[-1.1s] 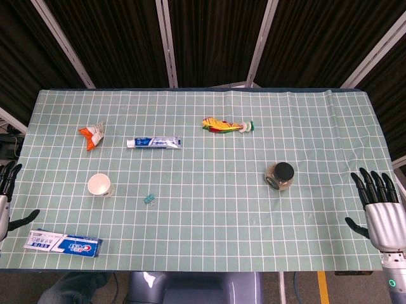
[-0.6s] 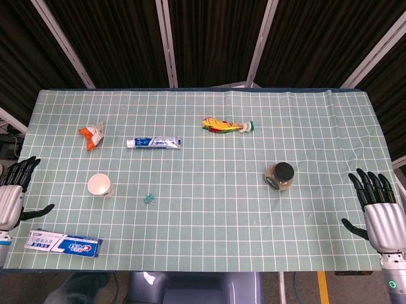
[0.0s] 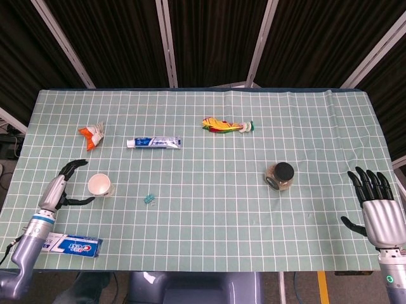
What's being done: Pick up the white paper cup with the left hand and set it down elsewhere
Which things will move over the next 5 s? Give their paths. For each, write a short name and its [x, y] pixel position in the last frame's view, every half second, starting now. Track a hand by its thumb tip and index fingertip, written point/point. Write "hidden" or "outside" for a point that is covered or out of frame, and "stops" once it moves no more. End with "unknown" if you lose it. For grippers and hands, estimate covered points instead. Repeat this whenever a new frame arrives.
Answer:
white paper cup: [101, 186] [100, 185] [98, 184] [101, 182] [114, 175] [117, 165] [118, 161] [118, 161] [118, 162] [117, 163] [127, 170]
left robot hand: [95, 198]/[88, 162] [111, 195]/[108, 168] [108, 191]/[107, 172] [101, 193]/[110, 171] [106, 195]/[122, 163] [108, 185]/[107, 148] [111, 175]/[105, 142] [118, 171]/[114, 144] [122, 170]/[119, 154] [119, 170]/[120, 157] [132, 178]/[142, 170]
right robot hand: [342, 217]/[348, 172] [344, 217]/[353, 171] [345, 217]/[353, 170] [345, 217]/[353, 170] [346, 217]/[354, 171] [344, 217]/[351, 172] [344, 217]/[352, 171] [346, 216]/[354, 170] [348, 215]/[357, 170] stops

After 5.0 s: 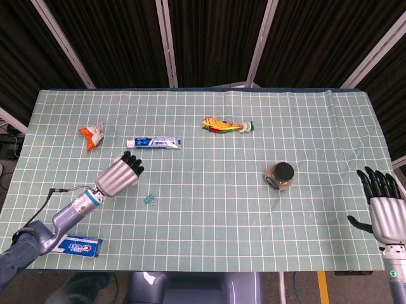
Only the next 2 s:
white paper cup: [127, 170] [143, 187] [146, 194] [149, 199] [149, 199]
left robot hand: [132, 178]/[142, 170] [141, 192]/[148, 175] [141, 197]/[153, 179] [134, 194]/[149, 171] [124, 187]/[133, 158]

